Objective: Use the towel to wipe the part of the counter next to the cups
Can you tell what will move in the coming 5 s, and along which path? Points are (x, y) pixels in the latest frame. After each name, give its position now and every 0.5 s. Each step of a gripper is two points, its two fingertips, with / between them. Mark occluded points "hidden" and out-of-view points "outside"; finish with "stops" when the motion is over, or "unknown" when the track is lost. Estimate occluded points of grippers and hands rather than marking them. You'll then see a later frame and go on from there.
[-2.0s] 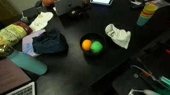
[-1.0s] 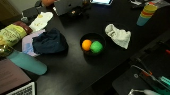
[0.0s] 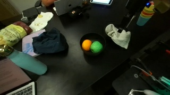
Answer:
white towel: (119, 36) (119, 36) (118, 34) (118, 34) (118, 34) (117, 34) (117, 34) (116, 34) (111, 33) (107, 28) (110, 17)
empty black bowl: (118, 31) (118, 31) (116, 30) (116, 30) (116, 30) (116, 30) (116, 30) (115, 31) (109, 30) (106, 29) (105, 29)
gripper: (125, 25)/(120, 32) (115, 30)/(111, 38) (113, 27)/(109, 34) (113, 26)/(109, 32) (117, 25)/(113, 31) (116, 28)/(112, 35) (116, 29)/(113, 36) (114, 33)/(113, 37) (109, 33)/(108, 35) (105, 28)/(105, 30) (109, 13)/(108, 15)

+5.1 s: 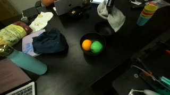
white towel: (112, 15) (129, 6) (136, 12) (132, 22) (128, 27) (126, 26) (119, 22) (125, 25) (130, 28) (131, 32) (123, 30)
gripper: (110, 11)/(109, 13) outside/(127, 2) (136, 7)/(135, 8) (131, 20)/(130, 22) (127, 25)/(126, 26) (124, 25)/(123, 26) (117, 22)/(117, 23) (115, 21)/(114, 22) (127, 26)/(126, 27) (132, 31)/(131, 32) (119, 29)/(118, 31)

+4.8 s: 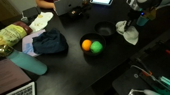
white towel: (128, 32) (117, 27) (115, 21) (124, 22) (130, 33) (125, 45) (124, 42) (123, 32) (120, 25) (114, 16) (107, 11)
empty black bowl: (105, 29) (101, 29) stops
gripper: (125, 31)/(124, 32) (113, 26)/(112, 28) (112, 21)/(112, 22) (123, 20)/(122, 22) (130, 31)/(130, 32) (122, 45)/(122, 46) (121, 43)/(122, 44) (120, 31)/(120, 33) (117, 25)/(117, 26) (112, 14)/(112, 16) (105, 9)/(106, 11)

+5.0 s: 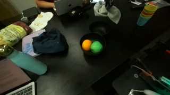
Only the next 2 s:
white towel: (107, 11) (107, 24) (106, 31) stops
gripper: (105, 9)/(106, 11) (105, 22)/(105, 24) (103, 32)/(104, 34) (103, 26)/(104, 31) (110, 18)/(113, 25)

